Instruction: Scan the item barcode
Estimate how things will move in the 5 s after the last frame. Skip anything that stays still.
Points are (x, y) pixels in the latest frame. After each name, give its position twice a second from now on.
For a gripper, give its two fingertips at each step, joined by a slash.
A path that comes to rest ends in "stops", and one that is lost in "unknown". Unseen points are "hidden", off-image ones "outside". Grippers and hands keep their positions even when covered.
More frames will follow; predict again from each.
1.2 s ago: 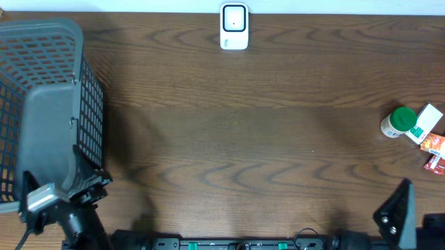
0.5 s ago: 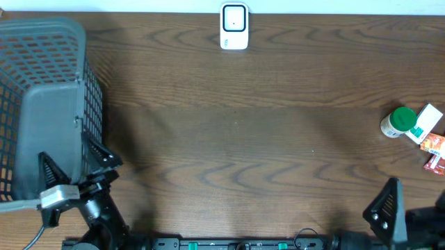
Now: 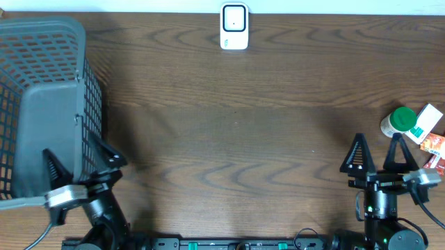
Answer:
robot's left gripper: (54, 147)/(96, 131) (76, 136)/(125, 129) (74, 135)/(126, 131) (112, 134)/(155, 139) (108, 144)/(147, 141) (113, 155)/(150, 151) (111, 154)/(148, 150) (103, 146)/(140, 139) (109, 144)/(147, 140) stops
robot's right gripper: (359, 133)/(392, 132) (353, 134)/(385, 132) (346, 135)/(377, 134) (340, 134)/(368, 137) (333, 138)/(361, 144) (333, 138)/(361, 144) (333, 138)/(361, 144) (333, 138)/(361, 144) (333, 138)/(361, 144) (332, 138)/(360, 143) (324, 140)/(358, 142)

